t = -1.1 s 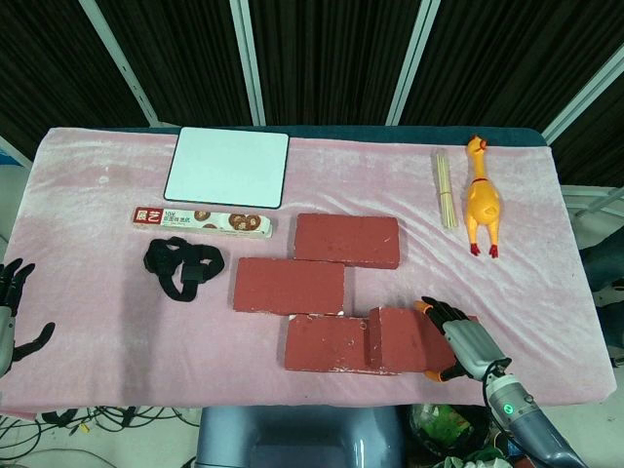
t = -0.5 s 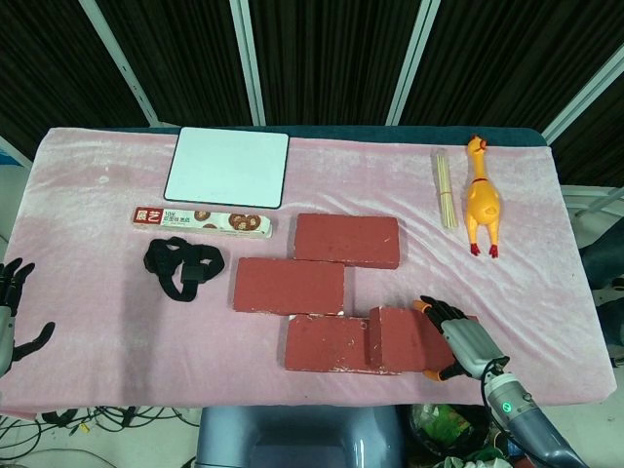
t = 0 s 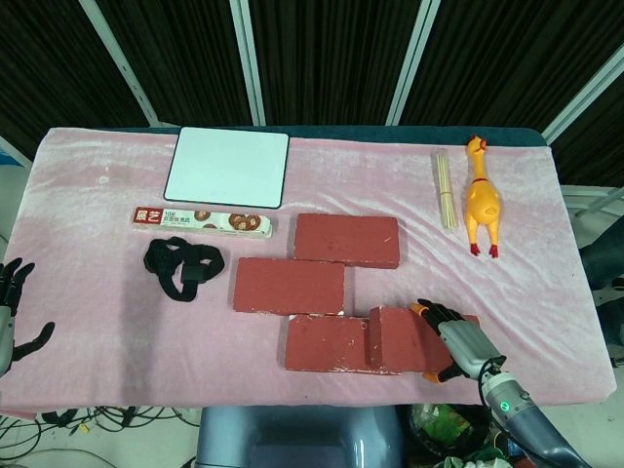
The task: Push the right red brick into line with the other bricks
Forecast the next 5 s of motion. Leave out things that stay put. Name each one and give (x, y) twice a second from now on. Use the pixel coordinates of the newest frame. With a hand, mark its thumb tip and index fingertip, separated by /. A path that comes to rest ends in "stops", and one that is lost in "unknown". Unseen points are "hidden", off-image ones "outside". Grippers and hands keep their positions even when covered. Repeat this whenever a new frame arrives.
red brick: (425, 341) (425, 341) (426, 336) (428, 330) (469, 295) (465, 294) (443, 293) (428, 292) (415, 291) (406, 289) (396, 289)
right hand: (424, 375)/(410, 306) (421, 373)/(409, 305) (420, 366)/(411, 299) (419, 360)/(413, 292) (454, 330)/(437, 267) (447, 323)/(439, 260) (428, 321)/(418, 259) (409, 321)/(405, 260) (398, 319)/(390, 258) (388, 317)/(382, 257) (378, 317)/(373, 256)

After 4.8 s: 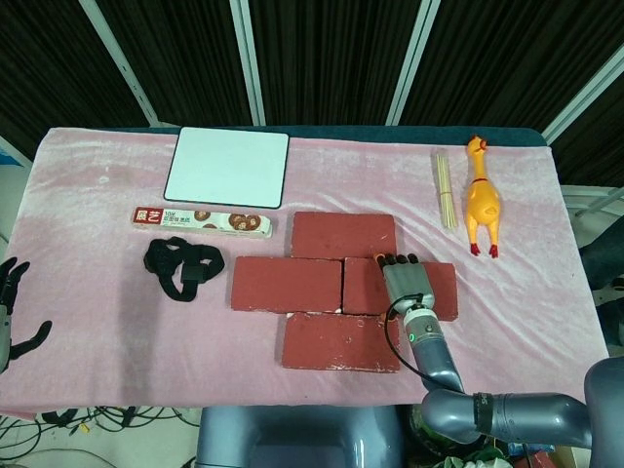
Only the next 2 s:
right hand: (381, 317)/(376, 256) (373, 317)/(369, 256) (374, 318)/(366, 254) (371, 314)/(363, 251) (420, 284)/(409, 208)

